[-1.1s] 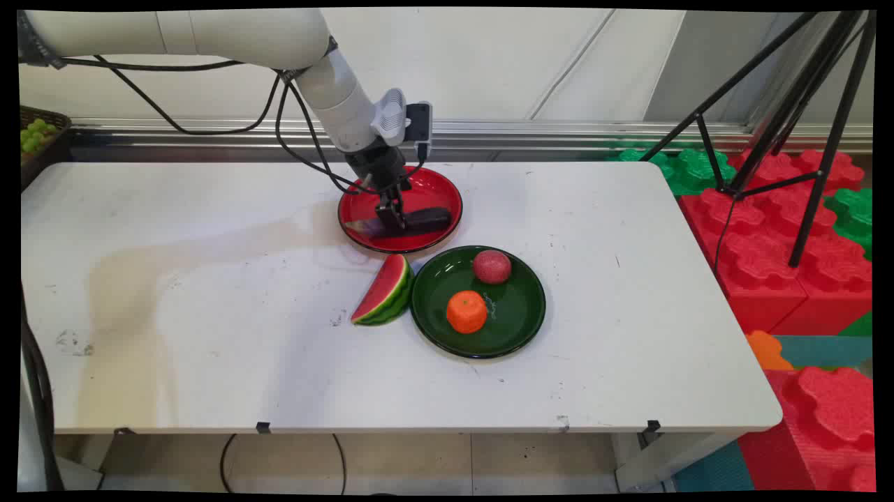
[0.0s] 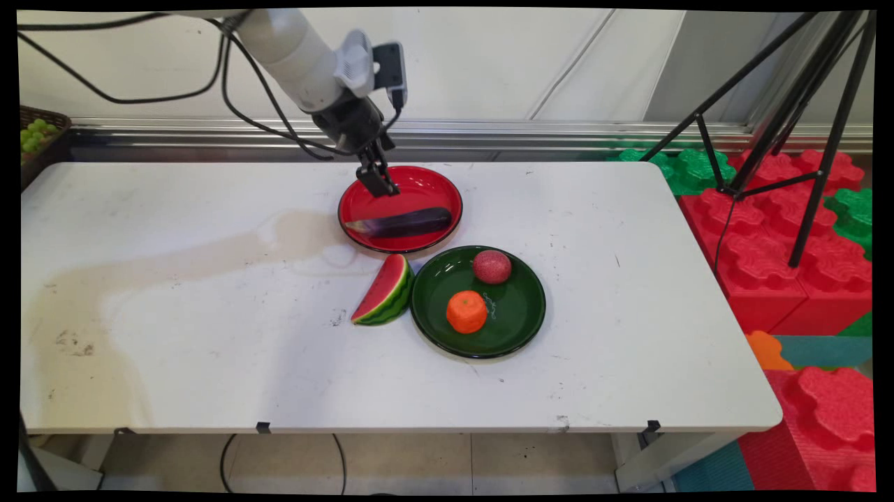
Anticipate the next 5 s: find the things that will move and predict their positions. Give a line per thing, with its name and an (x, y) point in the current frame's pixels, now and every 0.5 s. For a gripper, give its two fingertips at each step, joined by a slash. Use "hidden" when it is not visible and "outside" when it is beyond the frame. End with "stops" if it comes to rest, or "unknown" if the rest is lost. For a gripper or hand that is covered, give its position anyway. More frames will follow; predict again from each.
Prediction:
orange tangerine: (467, 312) (467, 312) (467, 312) (467, 312) (467, 312) (467, 312) (467, 312) (467, 312) (467, 310) (470, 285) (474, 251)
robot gripper: (379, 195)/(393, 191) (380, 203)/(395, 197) (387, 236)/(401, 226) (414, 269)/(426, 258) (436, 292)/(445, 280) (453, 306)/(457, 288) (465, 319)/(465, 295) (473, 332)/(472, 302) (470, 328)/(468, 298) (471, 301)/(471, 275) (474, 266)/(476, 244)

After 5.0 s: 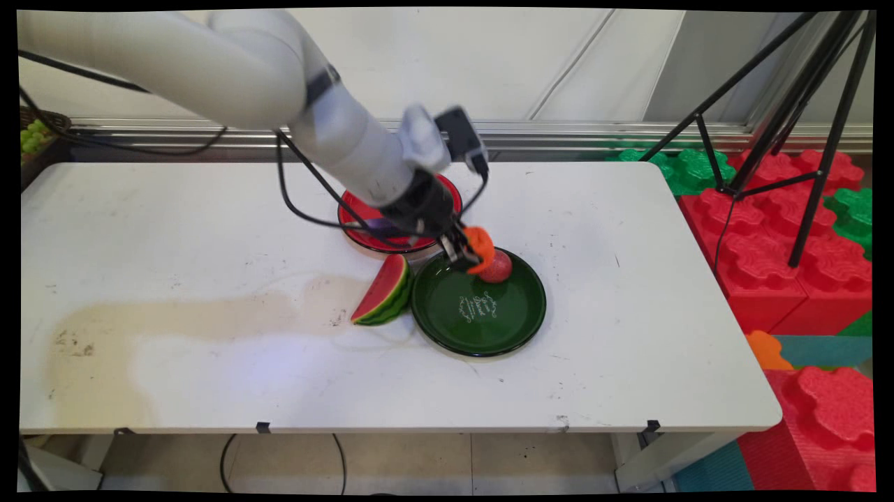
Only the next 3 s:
orange tangerine: (474, 251) (441, 184) (406, 152) (388, 161) (381, 175) (382, 183) (384, 189)
robot gripper: (474, 266)/(476, 244) (441, 200)/(446, 180) (405, 169)/(411, 151) (387, 175)/(392, 158) (382, 189)/(386, 172) (383, 196)/(386, 178) (384, 201)/(387, 183)

